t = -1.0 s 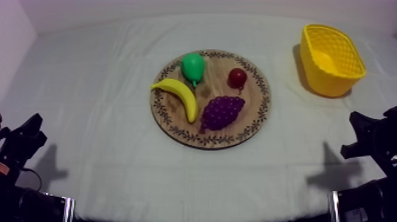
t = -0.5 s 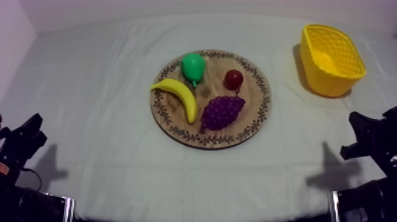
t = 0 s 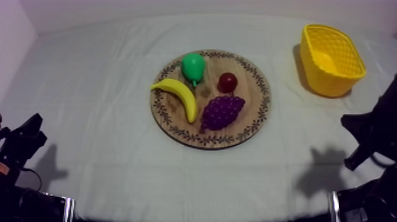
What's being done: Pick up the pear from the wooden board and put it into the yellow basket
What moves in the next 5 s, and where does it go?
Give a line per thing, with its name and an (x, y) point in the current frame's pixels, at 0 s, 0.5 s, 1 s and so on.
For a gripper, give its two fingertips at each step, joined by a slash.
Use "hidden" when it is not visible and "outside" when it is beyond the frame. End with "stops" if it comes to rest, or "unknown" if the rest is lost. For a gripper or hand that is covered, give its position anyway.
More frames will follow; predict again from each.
green pear: (193, 68) (193, 68) (193, 68) (193, 68) (193, 68) (193, 68) (193, 68) (193, 68) (197, 52) (239, 20) (278, 10)
robot's right gripper: (342, 118)/(342, 118) (330, 65)/(331, 65) outside outside (181, 3)/outside (177, 43)/(211, 35) (179, 64)/(210, 57) (182, 67)/(206, 61) (187, 54)/(211, 48) (210, 3)/outside outside

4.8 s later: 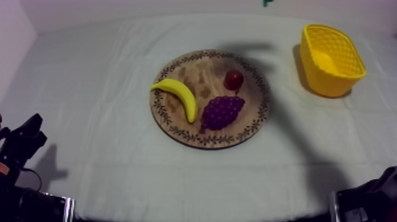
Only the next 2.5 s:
green pear: (269, 0) (292, 26) (316, 52) (329, 64) (325, 58) (321, 53)
robot's right gripper: outside outside/(352, 3) (331, 36)/(354, 40) (323, 44)/(352, 47) (340, 13)/(364, 18) (375, 14)/(384, 18)

